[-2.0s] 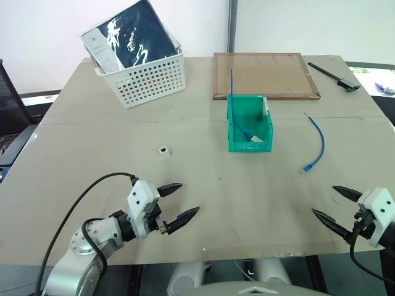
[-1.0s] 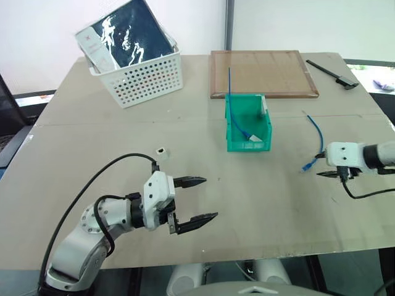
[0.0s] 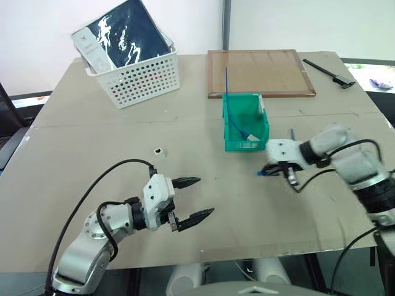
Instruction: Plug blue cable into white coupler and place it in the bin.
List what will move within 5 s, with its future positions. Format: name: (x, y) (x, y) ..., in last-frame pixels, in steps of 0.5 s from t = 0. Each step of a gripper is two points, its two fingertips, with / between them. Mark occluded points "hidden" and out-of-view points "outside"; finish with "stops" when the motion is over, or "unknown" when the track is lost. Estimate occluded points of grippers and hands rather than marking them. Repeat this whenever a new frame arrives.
blue cable: (286, 162) (264, 166) (264, 166) (264, 166) (289, 152) (298, 138) (302, 132) (300, 128) (297, 124) (297, 119) (296, 113)
white coupler: (162, 152) (162, 152) (162, 152) (162, 152) hidden hidden hidden hidden (162, 152) (168, 154) (181, 158)
left gripper: (201, 179)/(215, 208) (199, 173)/(209, 200) (217, 166)/(225, 194) (226, 174)/(228, 182) (248, 160)/(249, 166) (253, 148)/(254, 154) (252, 146)/(254, 152) (209, 144)/(217, 153) (165, 142)/(181, 154) (157, 144)/(173, 159) (176, 152)/(187, 163)
right gripper: (262, 170)/(262, 175) (239, 165)/(240, 189) (278, 171)/(262, 201) (296, 181)/(275, 210) (285, 180)/(261, 191) (271, 147)/(257, 148) (259, 144)/(256, 146) (257, 143)/(253, 145) (254, 142)/(251, 145) (253, 143)/(250, 145) (253, 144)/(250, 148)

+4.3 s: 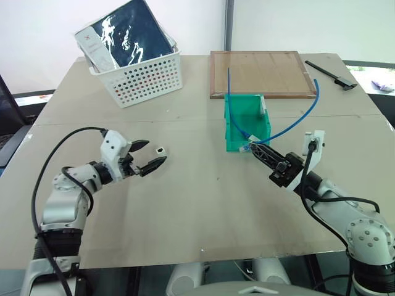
blue cable: (297, 121) (296, 115) (296, 109) (278, 103) (224, 111) (208, 121) (204, 124) (204, 123) (199, 127) (192, 133) (190, 133)
white coupler: (162, 152) (176, 157) (189, 161) (206, 166) (218, 168) (219, 170) (219, 171) stops
left gripper: (149, 141)/(167, 157) (169, 149)/(181, 161) (188, 157)/(195, 166) (209, 164)/(213, 171) (221, 168)/(225, 174) (221, 169)/(226, 176) stops
right gripper: (253, 142)/(250, 144) (253, 144)/(250, 147) (253, 145)/(250, 150) (246, 148)/(243, 153) (224, 155)/(223, 160) (219, 160)/(219, 166) (220, 161)/(220, 166) (221, 161)/(221, 166) (218, 162)/(219, 166) (214, 162)/(216, 169) (215, 137)/(212, 158)

